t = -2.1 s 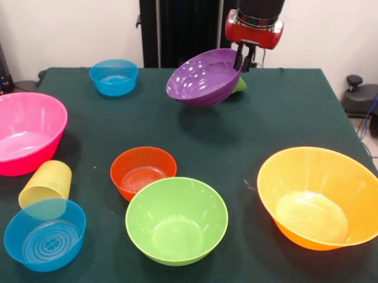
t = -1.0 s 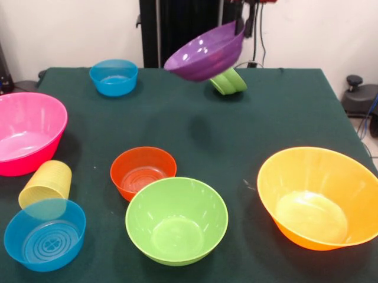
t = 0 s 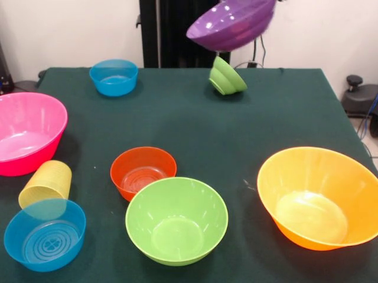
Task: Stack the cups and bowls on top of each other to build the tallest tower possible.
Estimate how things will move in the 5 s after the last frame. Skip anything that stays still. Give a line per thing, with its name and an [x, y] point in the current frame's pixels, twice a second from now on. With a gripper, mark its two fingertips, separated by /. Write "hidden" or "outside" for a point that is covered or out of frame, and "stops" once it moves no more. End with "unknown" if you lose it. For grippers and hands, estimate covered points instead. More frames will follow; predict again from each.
purple bowl: [233, 21] [257, 60] [261, 95] [256, 109] [255, 109] [251, 99] [239, 99] [200, 107] [162, 110] [162, 116] [166, 134]
gripper: [282, 4]/[282, 4] [309, 45]/[309, 45] [309, 84]/[309, 84] [304, 97]/[304, 97] [305, 95]/[305, 95] [304, 85]/[304, 85] [295, 84]/[295, 84] [244, 97]/[244, 97] [209, 102]/[209, 102] [211, 107]/[211, 107] [217, 130]/[217, 130]

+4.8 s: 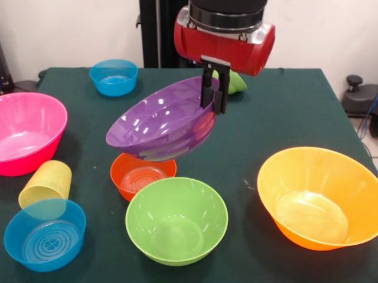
purple bowl: [164, 119] [169, 148] [174, 155] [175, 157] [173, 157] [173, 157] [181, 195] [181, 205] stops
gripper: [213, 114]/[213, 114] [221, 146]/[221, 146] [226, 153]/[226, 153] [225, 153]/[225, 153] [224, 154]/[224, 154] [223, 154]/[223, 154] [238, 158]/[208, 148] [239, 158]/[209, 148] [240, 158]/[210, 148] [278, 144]/[245, 135] [349, 122]/[313, 115]

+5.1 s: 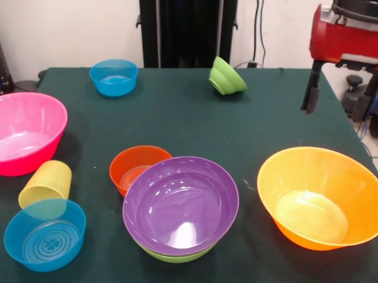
gripper: [352, 121]/[316, 114] [334, 117]/[297, 110] [272, 113]/[240, 106] [251, 108]/[220, 99] [284, 104]/[253, 96] [295, 102]/[264, 94] [261, 122]/[231, 114] [249, 156]/[222, 147] [247, 164]/[222, 156] [250, 154]/[224, 146] [252, 109]/[224, 100]

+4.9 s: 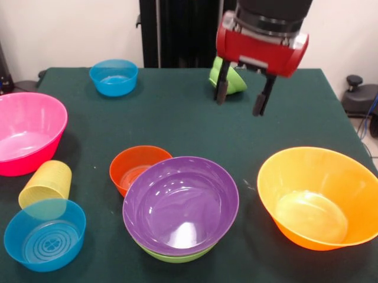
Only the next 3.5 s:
gripper: [252, 118]/[224, 108] [256, 104]/[225, 94] [284, 113]/[251, 103] [305, 114]/[271, 105] [298, 134]/[265, 124] [280, 151]/[249, 142] [266, 155]/[236, 145] [266, 147]/[237, 135]

